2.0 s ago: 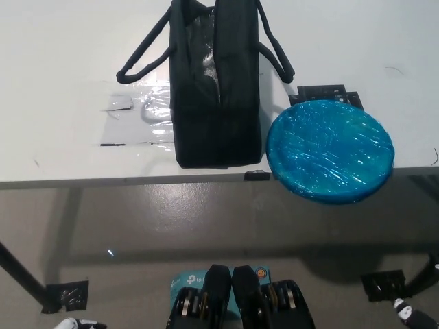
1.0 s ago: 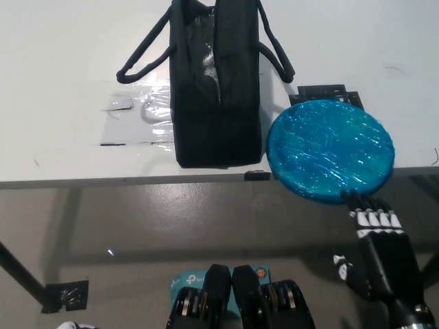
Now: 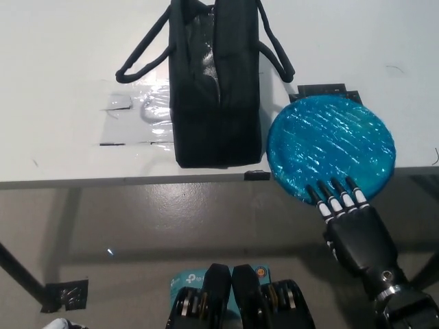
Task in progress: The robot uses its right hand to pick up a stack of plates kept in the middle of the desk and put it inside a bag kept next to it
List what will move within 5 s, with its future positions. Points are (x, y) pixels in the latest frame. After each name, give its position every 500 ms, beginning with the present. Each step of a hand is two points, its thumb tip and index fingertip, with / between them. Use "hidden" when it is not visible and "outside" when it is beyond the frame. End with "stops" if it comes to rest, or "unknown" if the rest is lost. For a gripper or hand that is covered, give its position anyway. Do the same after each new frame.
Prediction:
blue plastic-wrapped plate stack: (331, 151) (333, 139) (337, 115) (337, 110) (339, 112) (370, 95) (403, 88) (410, 86) (369, 73) (316, 3) (272, 6)
right robot hand: (324, 221)/(309, 187) (331, 184)/(321, 147) (342, 142)/(334, 101) (348, 126)/(342, 98) (349, 132)/(344, 106) (392, 104)/(386, 77) (425, 88)/(419, 54) (438, 89)/(434, 59) (428, 69)/(409, 42) (398, 0)/(381, 0) outside

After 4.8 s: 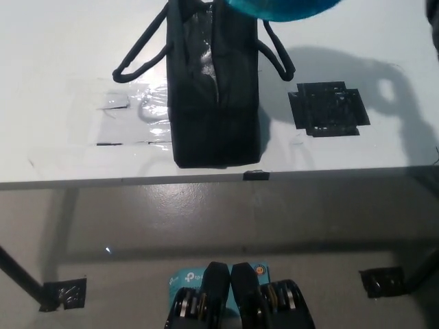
blue plastic-wrapped plate stack: (283, 0) (257, 14) (247, 15) (249, 27) (251, 46) (247, 47) (255, 27) (243, 47) (244, 69) (239, 74) (233, 66)
black bag with handles: (215, 80) (215, 80) (216, 78) (227, 75) (229, 79) (224, 82) (227, 78) (224, 82) (222, 87) (217, 90) (218, 86)
right robot hand: outside outside outside outside outside (249, 0)/(268, 0) (270, 0)/(281, 0) (250, 0)/(266, 0) (235, 5)/(259, 15) (233, 8)/(257, 21) (227, 11)/(255, 11)

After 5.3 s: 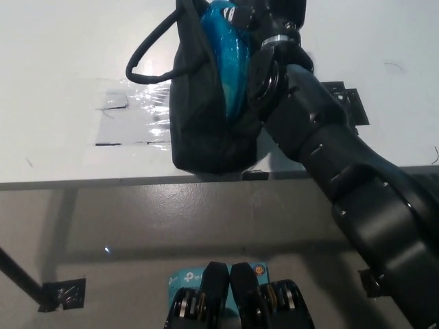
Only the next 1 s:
right robot hand: (224, 12)/(254, 5) outside (346, 19)/(399, 0)

